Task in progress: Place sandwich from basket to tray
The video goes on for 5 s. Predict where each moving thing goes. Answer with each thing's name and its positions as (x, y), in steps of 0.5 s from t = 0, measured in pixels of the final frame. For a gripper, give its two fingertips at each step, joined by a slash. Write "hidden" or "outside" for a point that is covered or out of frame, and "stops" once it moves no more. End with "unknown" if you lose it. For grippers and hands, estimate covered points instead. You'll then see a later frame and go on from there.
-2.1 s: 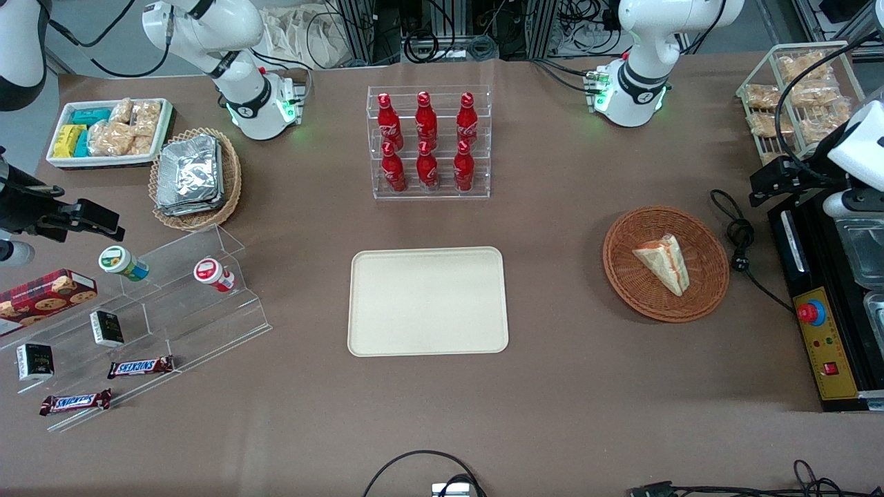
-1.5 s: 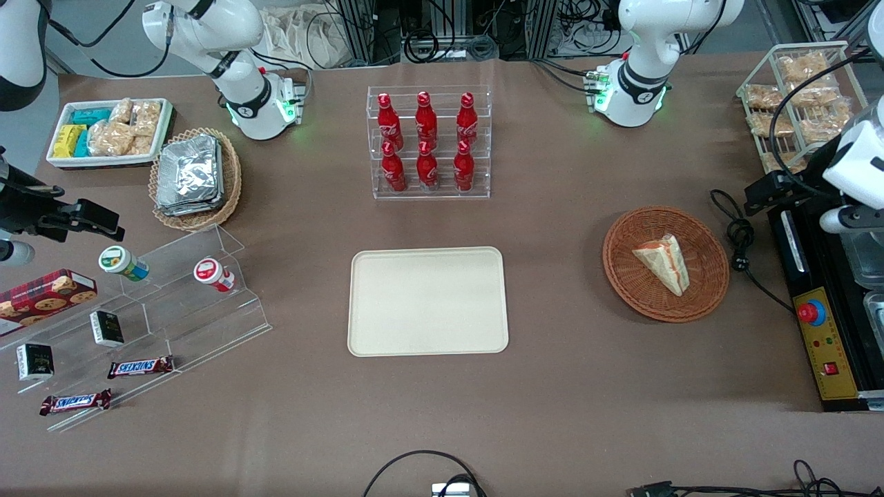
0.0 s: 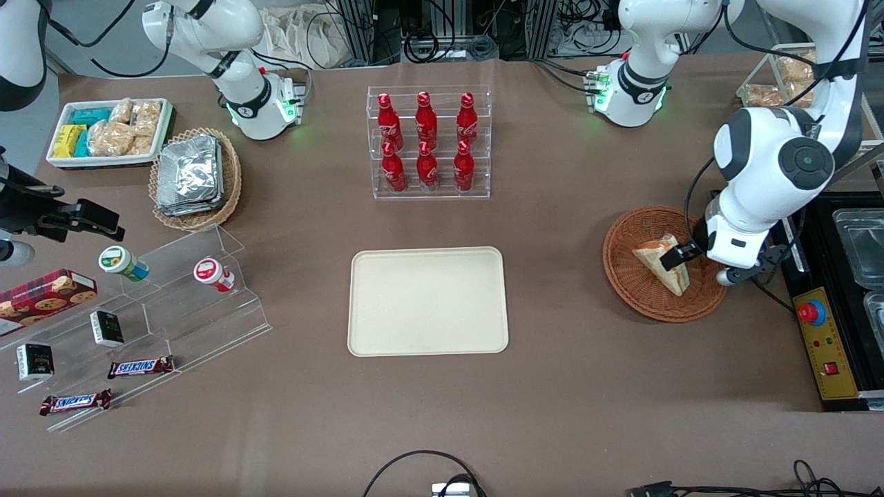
triangular sandwich: (664, 262) (664, 262) (664, 262) (664, 262) (664, 265) (668, 266) (677, 264) (678, 264) (657, 269) (605, 277) (553, 286)
gripper: (667, 266)/(701, 249) (655, 263)/(687, 247) (650, 260)/(680, 244) (646, 262)/(674, 247) (652, 261)/(666, 254) (656, 259)/(670, 254) (667, 249)/(684, 244) (674, 245)/(692, 245) (646, 244)/(666, 248) (599, 239)/(618, 244) (543, 254)/(562, 258)

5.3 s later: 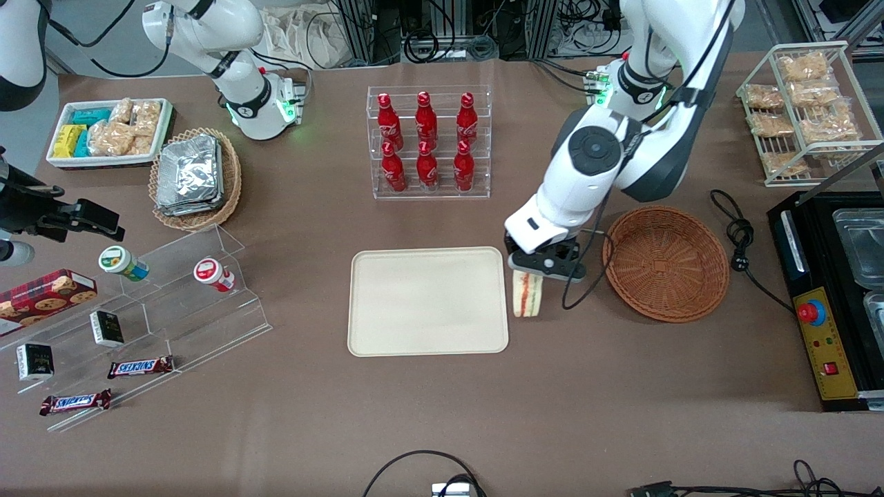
triangular sandwich: (526, 290) (494, 290) (481, 289) (475, 288) stops
gripper: (520, 262)/(539, 266) (484, 265)/(503, 269) (474, 270)/(493, 273) (461, 268)/(479, 271) (463, 271)/(481, 274) (460, 270)/(483, 273) (452, 272)/(488, 274) (459, 285)/(499, 284) (500, 299)/(544, 291) (564, 313)/(610, 297) (606, 320)/(652, 299)

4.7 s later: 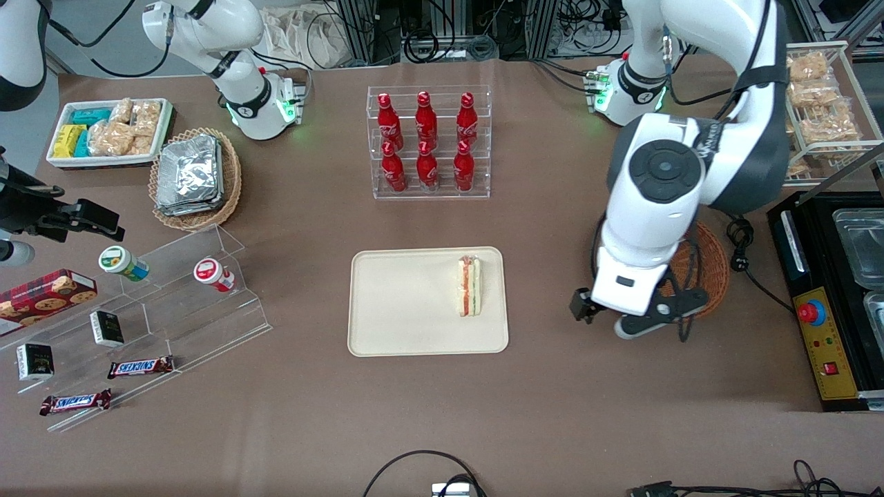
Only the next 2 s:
gripper: (587, 318)/(633, 299) (607, 321)/(653, 299) (634, 319)/(680, 295) (678, 311)/(725, 288) (731, 275)/(789, 265)

